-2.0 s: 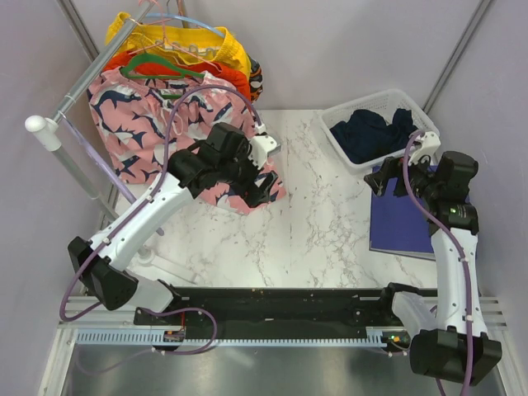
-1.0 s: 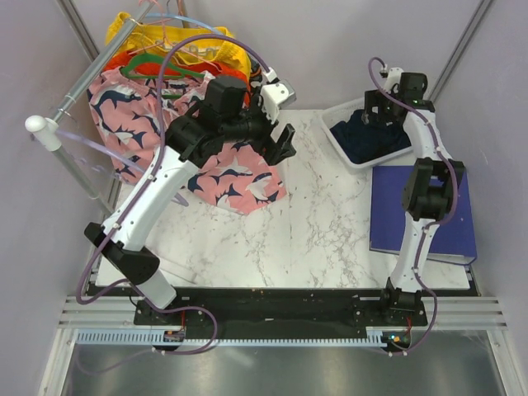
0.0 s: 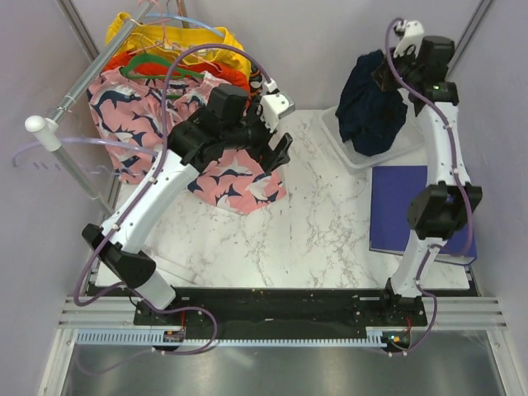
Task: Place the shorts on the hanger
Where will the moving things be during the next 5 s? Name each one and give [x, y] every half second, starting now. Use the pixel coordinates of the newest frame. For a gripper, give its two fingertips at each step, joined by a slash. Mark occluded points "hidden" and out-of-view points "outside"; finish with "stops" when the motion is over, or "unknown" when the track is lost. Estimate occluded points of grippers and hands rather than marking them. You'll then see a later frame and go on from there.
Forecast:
navy blue shorts: [371, 105] [336, 135] [291, 225] [291, 225] [291, 225] [292, 208] [293, 180] [287, 202] [283, 212] stops
robot's left gripper: [272, 135]/[289, 159] [242, 122]/[262, 149] [263, 200]/[264, 228] [260, 182]/[264, 204] [263, 172]/[268, 186] [267, 185]/[269, 191] [252, 132]/[252, 132] [243, 183]/[243, 183] [244, 212]/[246, 216] [255, 142]/[270, 167] [175, 93]/[207, 141]
robot's right gripper: [374, 75]/[374, 75] [322, 107]/[333, 96] [323, 202]/[337, 190] [322, 210]/[337, 202] [323, 207]/[324, 206] [326, 202]/[326, 202] [347, 138]/[347, 138] [347, 193]/[347, 193] [335, 220]/[341, 212] [323, 164]/[337, 151] [251, 138]/[261, 109]

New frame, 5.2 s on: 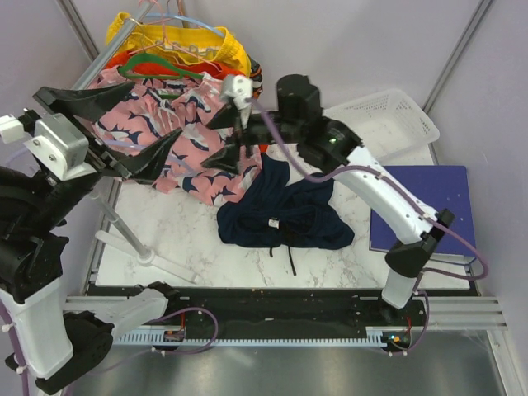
lilac plastic hanger: [101, 158] [101, 158] [102, 154] [112, 124] [175, 139] [246, 181] [276, 213] [280, 218] [286, 218] [294, 215] [331, 219]
robot's left gripper: [140, 82]/[182, 124] [75, 104]/[133, 142] [96, 102]/[148, 138] [93, 93]/[146, 125] [151, 89]/[190, 121] [212, 164]/[226, 197] [227, 198]/[229, 222] [241, 212]/[241, 214] [253, 210]/[253, 211] [248, 199]/[253, 215] [234, 213]/[241, 222]
robot's right gripper: [202, 164]/[206, 128] [170, 199]/[175, 168] [170, 180]/[171, 177] [181, 154]/[182, 150] [245, 166]/[246, 162] [322, 209]/[323, 206] [326, 225]/[327, 222] [308, 214]/[312, 183] [275, 213]/[275, 189] [286, 201]/[286, 201] [320, 212]/[320, 212]

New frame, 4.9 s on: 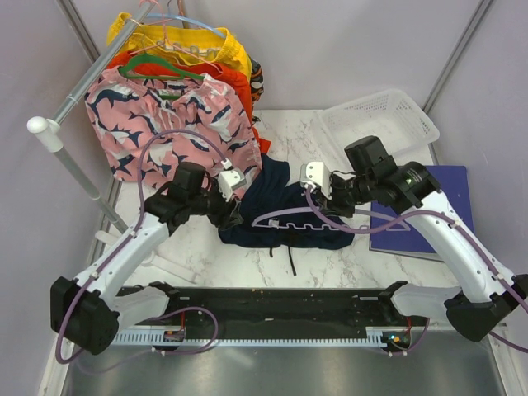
lilac plastic hanger: [330, 219] [333, 217] [335, 215] [335, 215] [336, 215] [338, 216] [331, 213] [317, 211] [304, 210] [297, 211] [289, 215]
robot's left gripper: [234, 209]/[242, 220] [235, 223]/[240, 226] [234, 222]/[242, 227] [233, 220]/[241, 224] [232, 222]/[243, 227] [234, 223]/[245, 227] [236, 223]/[244, 226] [242, 223]/[242, 223] [246, 219]/[246, 219] [247, 216]/[255, 221] [232, 211]/[239, 237]
robot's right gripper: [318, 210]/[318, 210] [318, 210]/[318, 210] [318, 208]/[318, 208] [319, 208]/[319, 208] [321, 208]/[321, 208] [322, 209]/[322, 209] [315, 206]/[315, 206] [300, 206]/[300, 206] [287, 205]/[287, 205] [279, 209]/[279, 209] [276, 211]/[276, 211]

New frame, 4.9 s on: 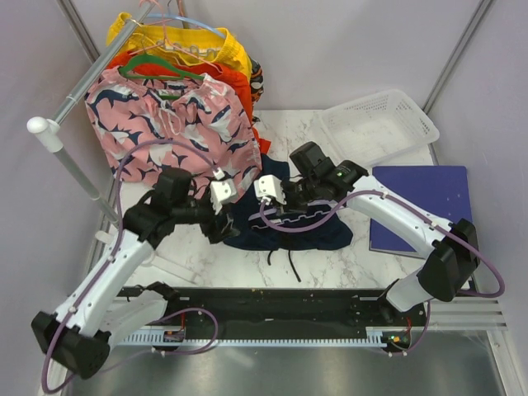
navy blue shorts: [283, 214] [282, 214] [283, 215] [283, 215] [283, 215] [285, 210] [289, 207] [288, 202] [284, 203] [280, 206] [280, 201]
lilac plastic hanger: [290, 215] [287, 216] [289, 223] [292, 227] [294, 226] [292, 209] [290, 202] [291, 196] [285, 199] [278, 200] [278, 184]
robot's left gripper: [231, 210]/[239, 232] [245, 214]/[248, 235] [248, 227]/[248, 228] [250, 228]/[251, 231] [252, 227]/[252, 230] [241, 216]/[242, 218] [237, 209]/[237, 212] [252, 199]/[252, 202] [250, 201]/[251, 203] [246, 198]/[247, 202] [222, 178]/[230, 198]
robot's right gripper: [276, 211]/[276, 211] [275, 212]/[275, 212] [293, 196]/[302, 175] [309, 211]/[322, 204] [306, 228]/[319, 223] [333, 210]/[333, 210] [354, 203]/[354, 203] [346, 189]/[358, 183] [309, 195]/[316, 172] [297, 196]/[297, 196] [305, 175]/[305, 175]

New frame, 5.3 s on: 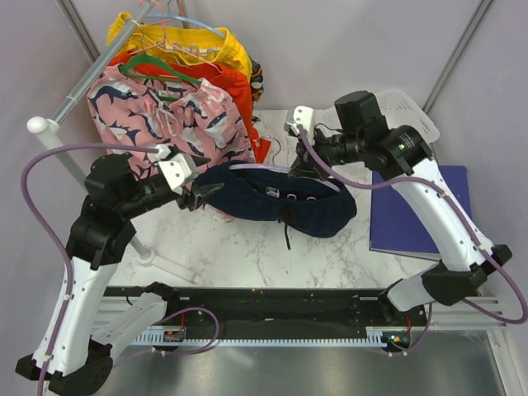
navy blue shorts: [280, 198] [236, 196] [200, 188] [188, 196] [196, 201] [213, 205] [222, 213] [226, 211] [220, 200] [202, 194] [185, 189]
lilac plastic hanger: [278, 176] [227, 166] [193, 155] [177, 165] [188, 171] [209, 179] [219, 188] [223, 187] [216, 170] [192, 161] [173, 155]
robot's left gripper: [212, 161]/[224, 182] [195, 158]/[207, 172] [215, 172]/[223, 176] [222, 174]/[229, 176] [198, 172]/[211, 172] [168, 160]/[180, 160] [166, 150]/[181, 152] [160, 151]/[173, 153] [159, 137]/[174, 139] [193, 166]/[204, 169] [210, 179]/[220, 179]
robot's right gripper: [289, 171]/[289, 171] [230, 146]/[230, 146] [205, 150]/[205, 150] [186, 161]/[186, 161] [197, 164]/[197, 164] [218, 173]/[218, 173] [228, 179]/[228, 179] [236, 182]/[236, 182] [236, 168]/[236, 168] [201, 154]/[201, 154] [180, 151]/[180, 151]

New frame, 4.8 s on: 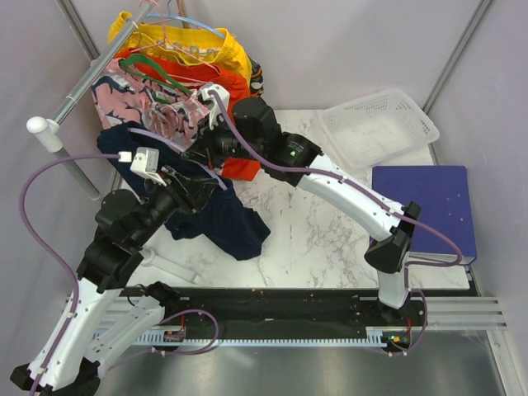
navy blue shorts: [188, 191] [182, 186] [178, 179] [173, 170] [169, 150] [171, 137] [170, 140] [165, 145] [163, 147] stops
lilac plastic hanger: [175, 158] [169, 152] [166, 142] [158, 128] [148, 99] [135, 80] [133, 83] [134, 90] stops
robot's left gripper: [206, 177]/[217, 178] [217, 173]/[217, 173] [216, 162]/[216, 162] [216, 144]/[216, 144] [206, 95]/[206, 95] [185, 62]/[185, 62] [182, 70]/[182, 55] [178, 86]/[182, 60] [162, 89]/[174, 69] [233, 105]/[260, 115] [263, 178]/[282, 193]
robot's right gripper: [185, 153]/[185, 153] [179, 149]/[179, 149] [172, 143]/[178, 138] [166, 129]/[191, 107] [236, 69]/[273, 49] [244, 73]/[283, 50] [250, 73]/[289, 49] [261, 75]/[301, 49] [263, 84]/[301, 58] [280, 129]/[313, 108] [338, 177]/[367, 169]

